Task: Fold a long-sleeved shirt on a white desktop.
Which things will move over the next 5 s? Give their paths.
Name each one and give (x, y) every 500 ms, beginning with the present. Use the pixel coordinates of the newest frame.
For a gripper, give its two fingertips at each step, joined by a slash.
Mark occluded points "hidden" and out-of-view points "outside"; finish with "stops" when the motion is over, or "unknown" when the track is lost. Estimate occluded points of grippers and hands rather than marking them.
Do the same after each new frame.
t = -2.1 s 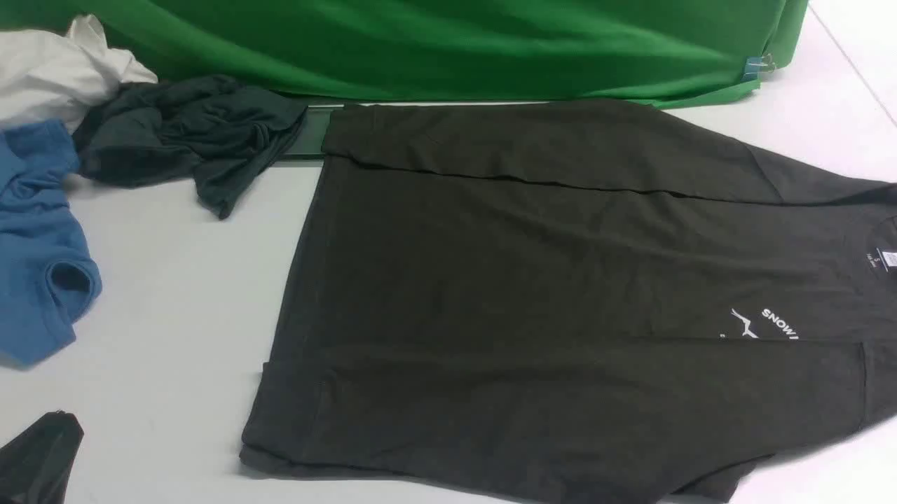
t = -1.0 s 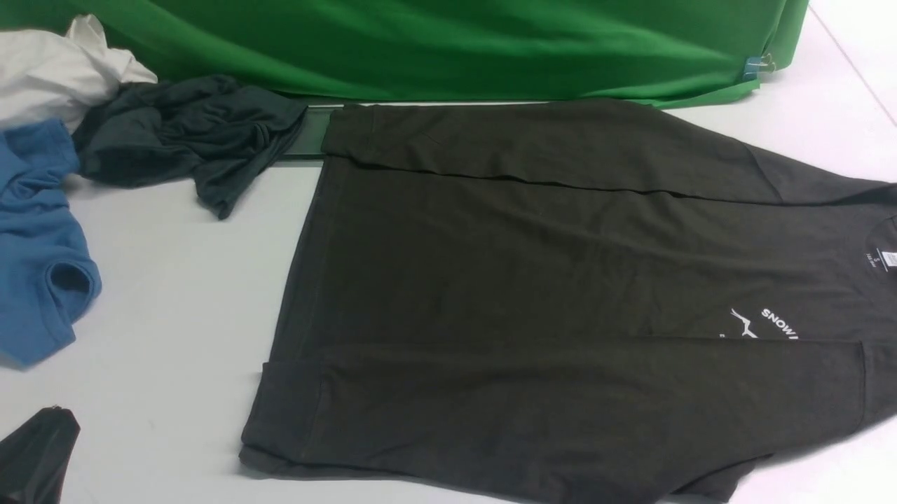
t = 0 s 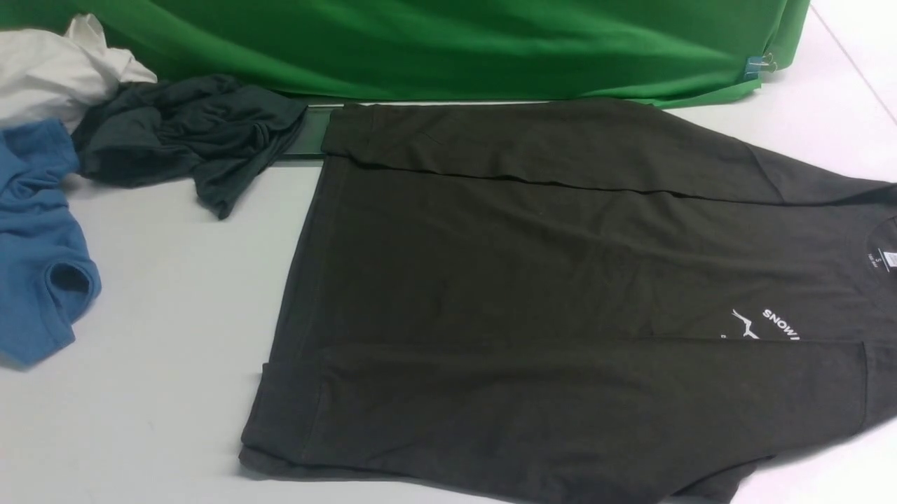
robot's left gripper: outside outside (325, 222)/(327, 224) (266, 293)/(270, 297) (312, 330)/(332, 370) (327, 363)/(338, 383) (333, 324)/(336, 330) (347, 175)/(351, 182) (355, 205)/(366, 222) (251, 204)/(313, 235) (283, 114)/(342, 97)
robot's right gripper: outside outside outside (865, 348)/(895, 333) (864, 350)/(895, 335) (864, 351)/(895, 336) (864, 351)/(895, 336) (864, 351)/(895, 336) (864, 350)/(895, 337) (862, 337)/(893, 324) (829, 346)/(860, 337)

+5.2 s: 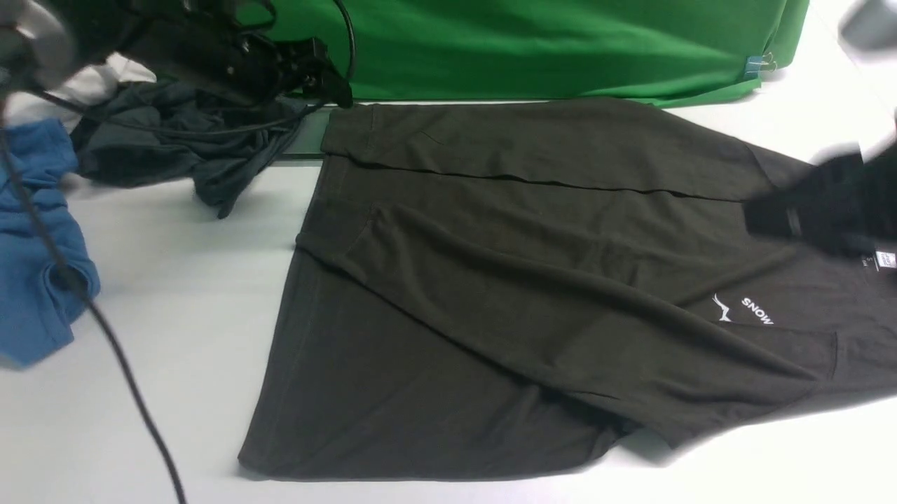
robot's left gripper: (297, 118)/(352, 100) (312, 146)/(353, 127) (333, 134)/(336, 133) (339, 118)/(340, 117) (306, 140)/(331, 130) (323, 148)/(346, 137) (332, 151)/(346, 144) (332, 149)/(337, 147) (331, 115)/(333, 114) (314, 132)/(318, 131) (287, 209)/(291, 209)
robot's right gripper: (801, 235)/(833, 229) (754, 166)/(783, 166) (753, 155)/(782, 155) (753, 164)/(782, 165) (753, 165)/(782, 165) (753, 165)/(782, 165) (753, 164)/(782, 165) (753, 166)/(782, 167) (753, 171)/(782, 171) (754, 194)/(783, 191) (759, 224)/(787, 218)

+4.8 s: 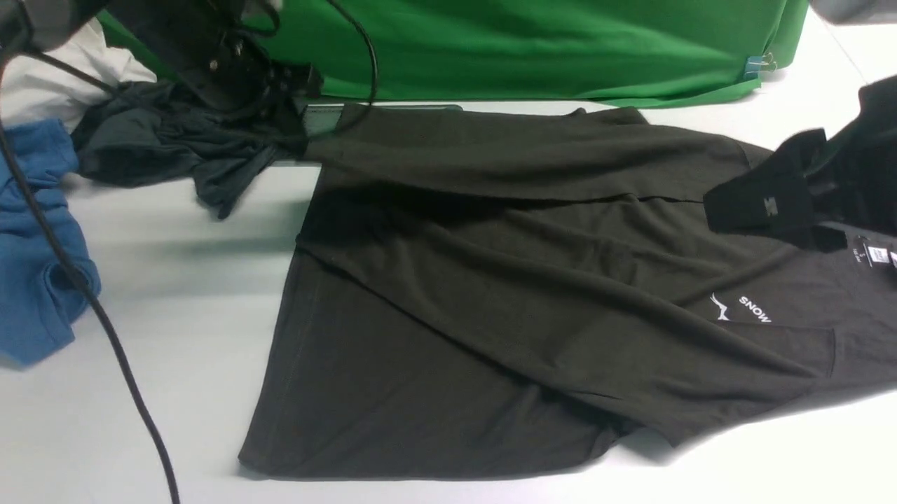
black long-sleeved shirt: (570, 290) (570, 291) (570, 291) (570, 291) (570, 291) (569, 291) (569, 291) (569, 291) (575, 299) (580, 307) (586, 315)
robot's left gripper: (298, 147)/(301, 147) (293, 222)/(297, 222) (301, 258)/(315, 260) (196, 383)/(267, 389) (243, 455)/(300, 448) (270, 446)/(274, 446) (266, 441)/(270, 441) (265, 440)/(269, 440) (264, 437)/(268, 437) (230, 410)/(234, 411) (219, 401)/(224, 402)
robot's right gripper: (757, 213)/(785, 208) (760, 227)/(788, 220) (764, 227)/(793, 219) (769, 235)/(797, 226) (768, 230)/(797, 222) (759, 406)/(776, 382) (697, 477)/(723, 428) (680, 474)/(710, 431) (709, 459)/(713, 454) (780, 464)/(784, 458) (824, 494)/(828, 488)

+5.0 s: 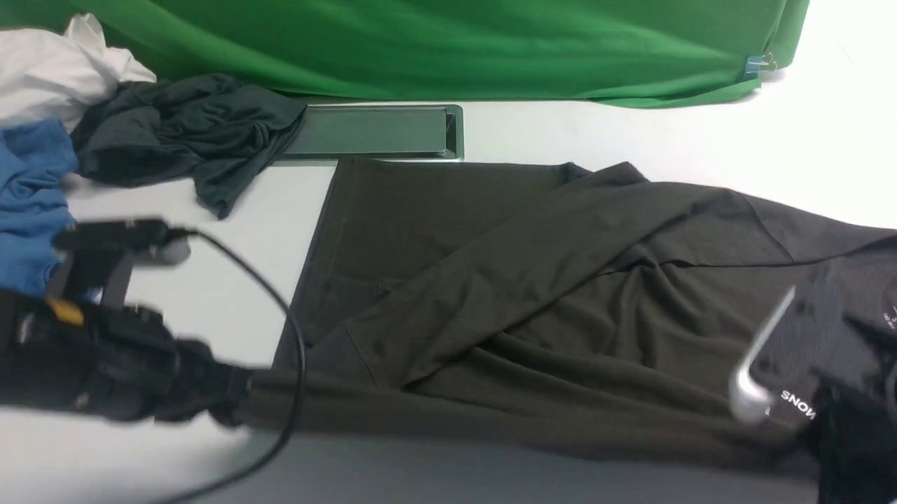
black long-sleeved shirt: (586, 315) (596, 263) (596, 238) (596, 238) (596, 238) (596, 238) (559, 250) (488, 274) (509, 270) (620, 253) (672, 280)
robot's left gripper: (219, 401)/(224, 402) (286, 155)/(290, 156) (332, 129)/(351, 131) (261, 66)/(331, 79) (285, 260)/(345, 226) (311, 272)/(350, 221) (319, 265)/(324, 260) (144, 342)/(151, 336) (232, 145)/(237, 140) (836, 164)/(847, 166) (820, 225)/(896, 254)
robot's right gripper: (824, 494)/(828, 488) (781, 206)/(786, 202) (703, 207)/(725, 194) (814, 49)/(887, 40) (796, 197)/(856, 193) (742, 266)/(797, 255) (751, 273)/(803, 262) (857, 133)/(860, 132) (839, 139)/(841, 139) (828, 149)/(832, 148) (835, 140)/(845, 139)

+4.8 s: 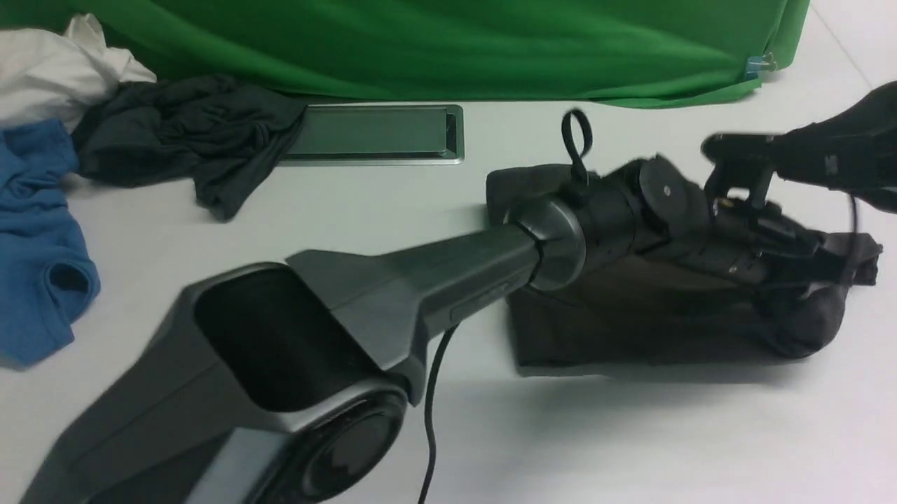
black long-sleeved shirt: (670, 276) (676, 286) (679, 286) (605, 289) (448, 295) (411, 295) (409, 293) (416, 285) stops
robot's left gripper: (837, 278)/(868, 285) (602, 203)/(672, 244) (531, 301)/(598, 300) (489, 319)/(495, 320) (267, 333)/(273, 333) (255, 328)/(261, 327) (257, 325)/(262, 325) (257, 324)/(262, 324) (256, 324)/(262, 323) (243, 305)/(265, 304) (175, 316)/(248, 300)
robot's right gripper: (838, 160)/(845, 159) (826, 103)/(853, 101) (782, 134)/(819, 128) (750, 100)/(787, 95) (602, 170)/(632, 160) (453, 217)/(476, 204) (470, 248)/(481, 237) (533, 203)/(534, 203) (621, 183)/(633, 177) (646, 101)/(671, 91) (775, 102)/(809, 95)

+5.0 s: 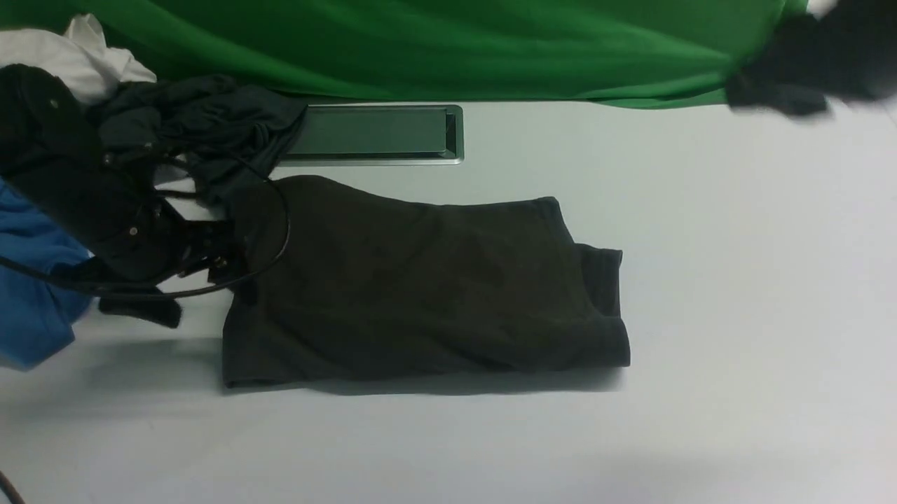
robot's left gripper: (175, 316)/(248, 300) (144, 287)/(229, 280) (48, 451)/(79, 460) outside outside (34, 440)/(37, 440) stops
robot's right gripper: (775, 102)/(809, 95) outside outside outside outside outside outside outside outside outside outside

